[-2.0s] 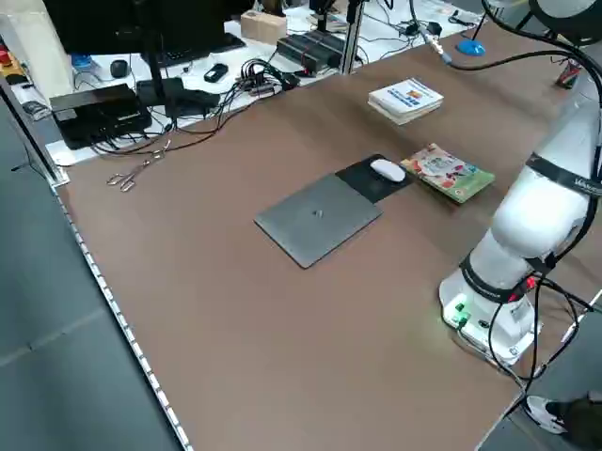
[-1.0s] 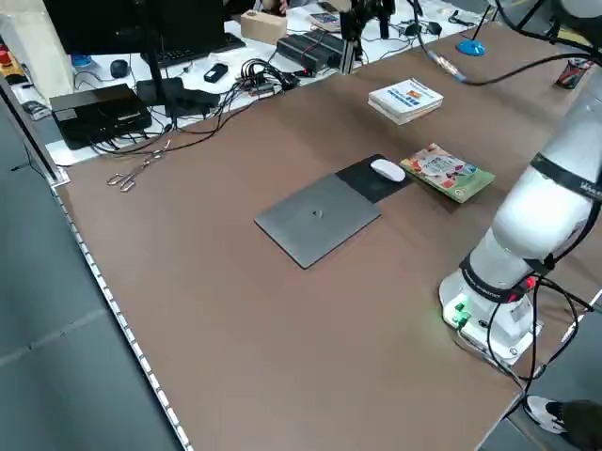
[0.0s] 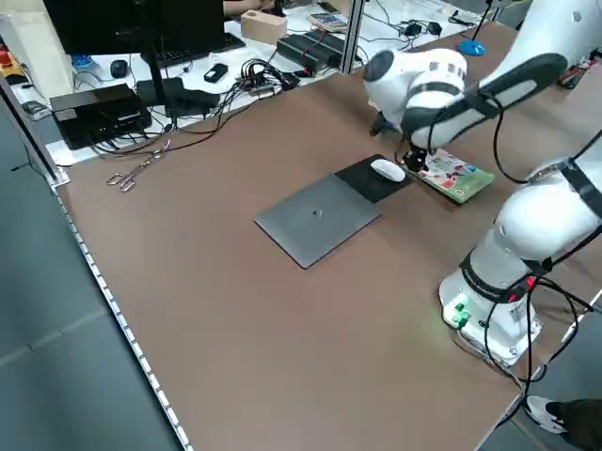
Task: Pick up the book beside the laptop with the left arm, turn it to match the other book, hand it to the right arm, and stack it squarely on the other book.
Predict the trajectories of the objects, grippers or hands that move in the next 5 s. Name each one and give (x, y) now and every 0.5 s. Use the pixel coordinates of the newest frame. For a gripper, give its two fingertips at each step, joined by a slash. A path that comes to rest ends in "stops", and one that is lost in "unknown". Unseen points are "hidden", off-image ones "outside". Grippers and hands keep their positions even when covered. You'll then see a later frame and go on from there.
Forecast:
green illustrated book: (448, 173) (448, 173) (448, 173) (448, 173) (446, 169) (444, 164) hidden hidden hidden hidden (399, 77)
left black gripper: (374, 133)/(412, 165) (396, 154)/(423, 179) (418, 175)/(435, 192) (424, 183)/(434, 193) (425, 182)/(433, 190) (425, 179)/(432, 186) (411, 150)/(418, 156) (397, 122)/(404, 127) (389, 101)/(397, 103) (386, 85)/(393, 85) (383, 70)/(389, 66)

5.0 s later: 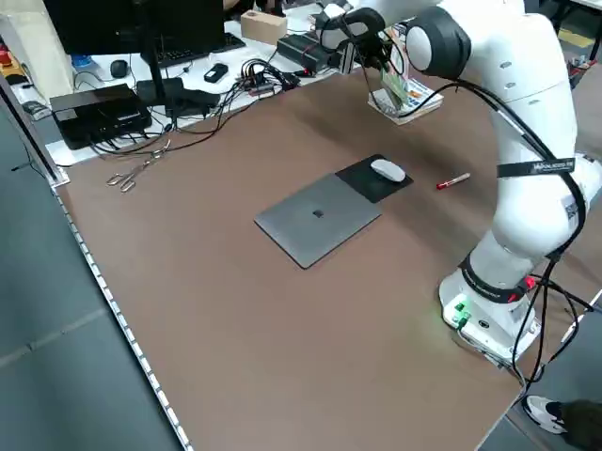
green illustrated book: (399, 77) (400, 78) (401, 79) (403, 80) (405, 83) (407, 86) (408, 90) (410, 93) stops
left black gripper: (383, 70)/(389, 66) (382, 72)/(389, 68) (382, 74)/(389, 70) (382, 77)/(389, 73) (383, 82)/(389, 78) (384, 84)/(391, 81) (385, 85)/(393, 82) (386, 85)/(396, 84) (382, 76)/(396, 79) (374, 59)/(395, 69) (363, 47)/(386, 50)

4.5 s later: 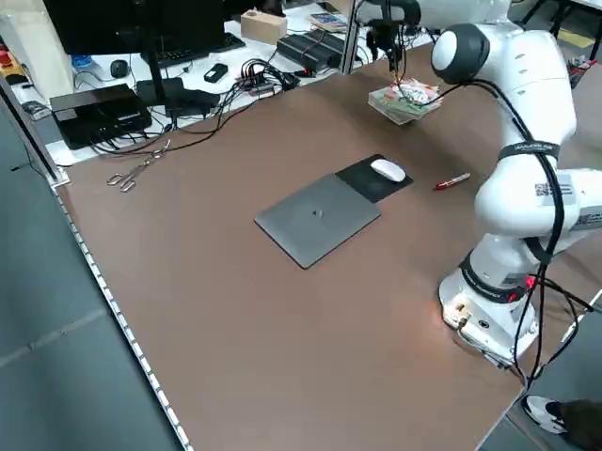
left black gripper: (374, 59)/(395, 69) (363, 47)/(386, 50) (352, 34)/(378, 32) (342, 24)/(371, 18) (341, 24)/(371, 17) (341, 24)/(371, 17) (338, 24)/(368, 16) stops
right black gripper: outside outside outside (443, 47)/(447, 49) (422, 63)/(427, 65) (401, 79)/(407, 80) (393, 89)/(399, 90) stops

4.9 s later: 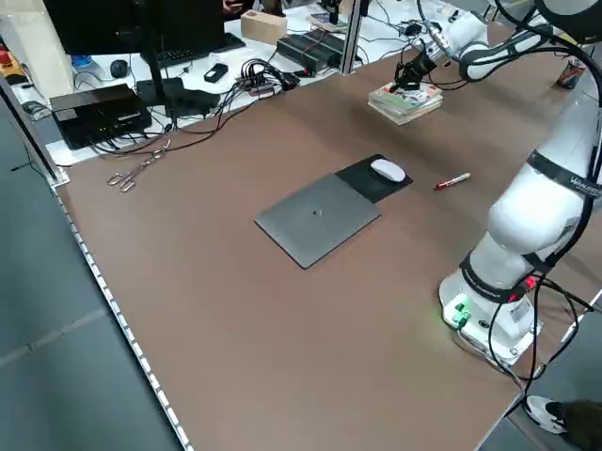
right black gripper: (389, 91)/(396, 92) (390, 91)/(396, 92) (390, 90)/(397, 91) (390, 90)/(397, 91) (390, 90)/(397, 91) (390, 89)/(397, 90) (393, 86)/(399, 87) (395, 82)/(401, 82) (402, 77)/(407, 78) (413, 75)/(417, 77) (415, 83)/(420, 84)

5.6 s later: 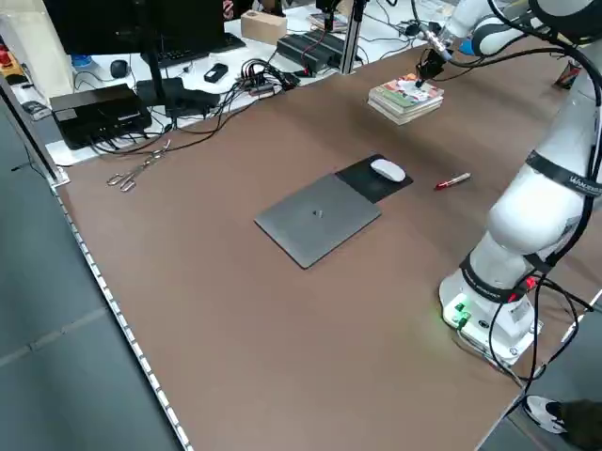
right black gripper: (416, 86)/(420, 86) (416, 87)/(420, 88) (416, 88)/(420, 89) (415, 86)/(419, 87) (414, 84)/(418, 85) (416, 70)/(421, 71) (423, 43)/(428, 45) outside outside outside outside

